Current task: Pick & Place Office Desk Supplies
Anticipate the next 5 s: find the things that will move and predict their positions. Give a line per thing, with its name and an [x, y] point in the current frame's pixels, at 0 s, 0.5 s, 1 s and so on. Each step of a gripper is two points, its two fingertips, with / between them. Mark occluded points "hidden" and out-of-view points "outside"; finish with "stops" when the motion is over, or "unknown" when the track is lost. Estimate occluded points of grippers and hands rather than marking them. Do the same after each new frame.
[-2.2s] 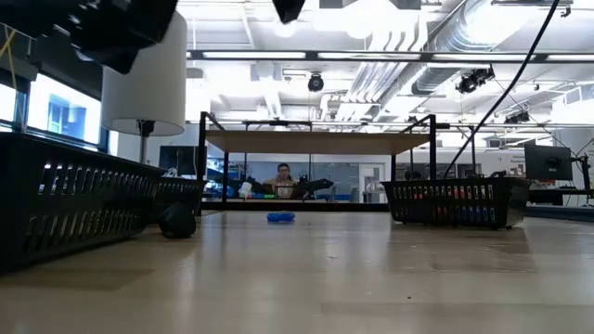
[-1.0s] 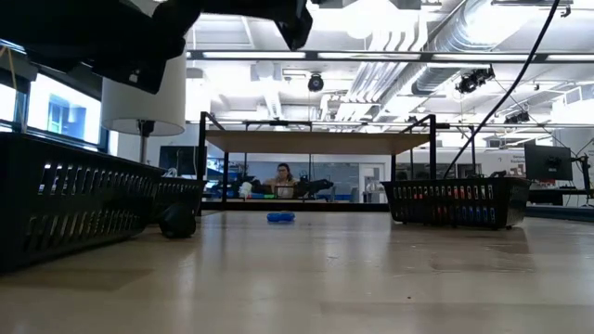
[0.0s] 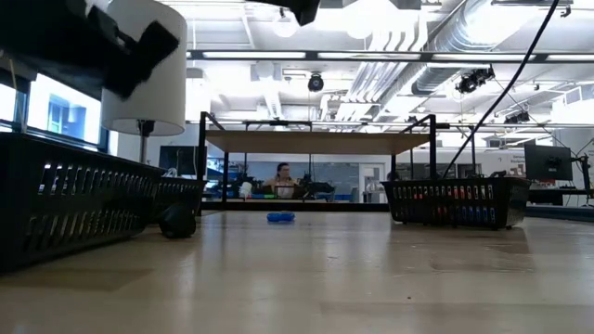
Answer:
small black rectangular item: [153, 48] [147, 124] hidden hidden hidden hidden hidden hidden hidden hidden hidden
robot's left gripper: [141, 71]/[141, 71] [144, 126]/[144, 126] [142, 166]/[143, 165] [138, 169]/[143, 165] [139, 167]/[141, 166] [196, 85]/[196, 77] [221, 48]/[220, 35] [263, 82]/[263, 65] [289, 134]/[288, 120] [273, 158]/[281, 147] [273, 170]/[284, 160]

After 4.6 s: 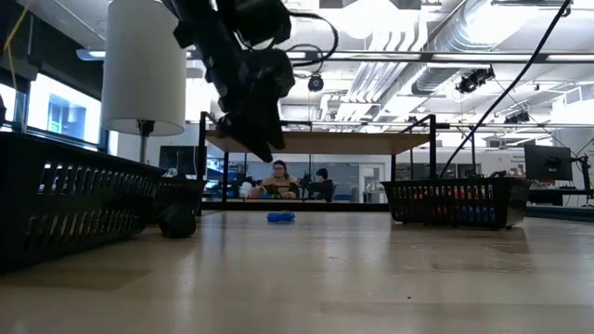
blue carabiner with key ring: [281, 217] [281, 217] [281, 217] [282, 217] [283, 217] [280, 216] [273, 210] [253, 159] [221, 61] [230, 14] [235, 18]
robot's left gripper: [270, 160]/[281, 149] [275, 173]/[290, 162] [251, 198]/[269, 196] [259, 215]/[277, 214] [260, 229]/[279, 230] [257, 230]/[269, 232] [261, 226]/[262, 226] [256, 167]/[256, 167] [228, 45]/[228, 45] [232, 1]/[233, 1] [234, 6]/[234, 6]
robot's right gripper: outside outside outside outside outside outside outside outside outside/[370, 15] [261, 24]/[287, 53] [207, 20]/[232, 49]

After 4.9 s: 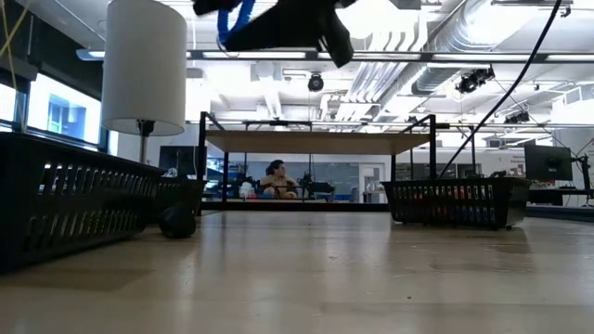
blue carabiner with key ring: [236, 18] [232, 20] [228, 23] [224, 25] [271, 71] [319, 109] [367, 142] [415, 174] [425, 193] hidden hidden
robot's left gripper: [234, 6]/[234, 6] [233, 7]/[233, 7] [234, 6]/[234, 6] [232, 7]/[232, 6] outside outside [228, 12]/[221, 2] [221, 6]/outside [219, 5]/outside [179, 32]/[167, 25] [206, 45]/[186, 31]
robot's right gripper: [203, 9]/[228, 42] outside/[231, 23] [215, 2]/[230, 17] [220, 9]/[221, 9] [230, 34]/[230, 34] [374, 75]/[374, 75] [428, 120]/[429, 120] [434, 176]/[438, 174] [423, 168]/[436, 164] [394, 76]/[403, 85] [395, 43]/[402, 57]

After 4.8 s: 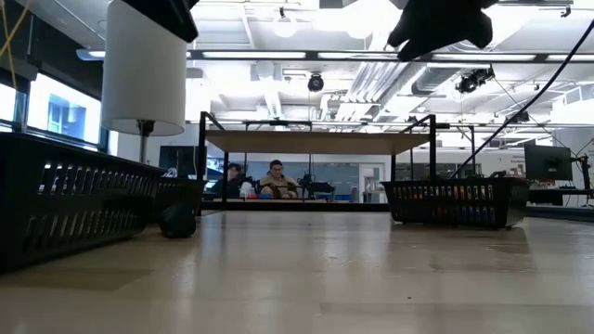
large black slotted basket: [71, 198] [71, 198] [71, 198] [71, 198] [68, 198] [40, 198] stops
robot's left gripper: [195, 36]/[183, 28] [239, 47]/[230, 24] [247, 123]/[226, 117] [228, 183]/[201, 187] [210, 194]/[184, 198] [170, 193]/[134, 199] [195, 194]/[160, 199] [203, 195]/[165, 200] [205, 201]/[167, 208] [192, 222]/[154, 230] [185, 230]/[167, 236]
robot's right gripper: [391, 47]/[399, 60] [401, 31]/[407, 47] [409, 6]/[414, 26] [413, 17]/[417, 37] [413, 19]/[417, 38] [417, 15]/[420, 35] [421, 5]/[423, 27] [421, 4]/[423, 27] [420, 1]/[422, 24] stops

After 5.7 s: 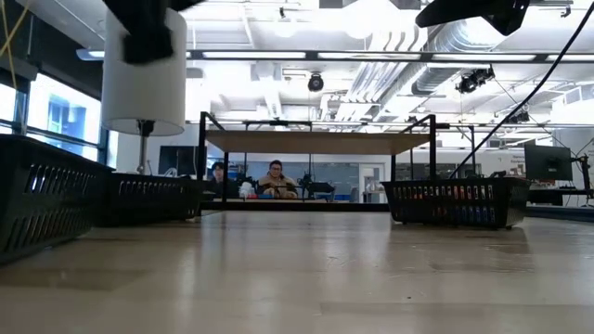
rounded black device: [148, 46] [129, 71] [122, 144] hidden hidden hidden hidden hidden hidden hidden hidden
black basket with markers: [456, 202] [456, 202] [456, 202] [456, 202] [456, 202] [456, 202] [456, 202] [456, 202] [460, 151] [464, 100] [453, 55]
robot's left gripper: [166, 61]/[166, 61] [143, 71]/[143, 71] [133, 148]/[133, 148] [138, 152]/[134, 150] [112, 140]/[107, 136] [40, 113]/[19, 101] outside outside outside outside outside
robot's right gripper: outside/[420, 22] outside/[419, 21] outside/[419, 20] outside/[418, 19] outside/[427, 18] [562, 103]/[539, 112] [542, 139]/[528, 138] [531, 179]/[513, 174] [519, 211]/[506, 205] [529, 197]/[529, 197] [446, 29]/[446, 29]

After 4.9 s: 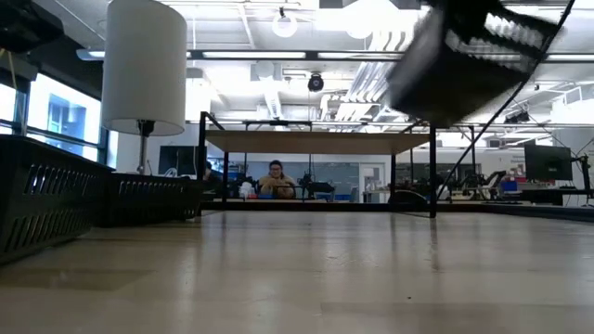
black basket with markers: [468, 59] [394, 38] [378, 85] [381, 106] [385, 110] [380, 117] stops
robot's right gripper: [479, 60]/[479, 60] [387, 22]/[387, 22] [368, 78]/[368, 78] [370, 104]/[370, 104] [373, 110]/[373, 110] [369, 110]/[370, 109] [362, 94]/[364, 92] [351, 19]/[352, 30] outside outside outside

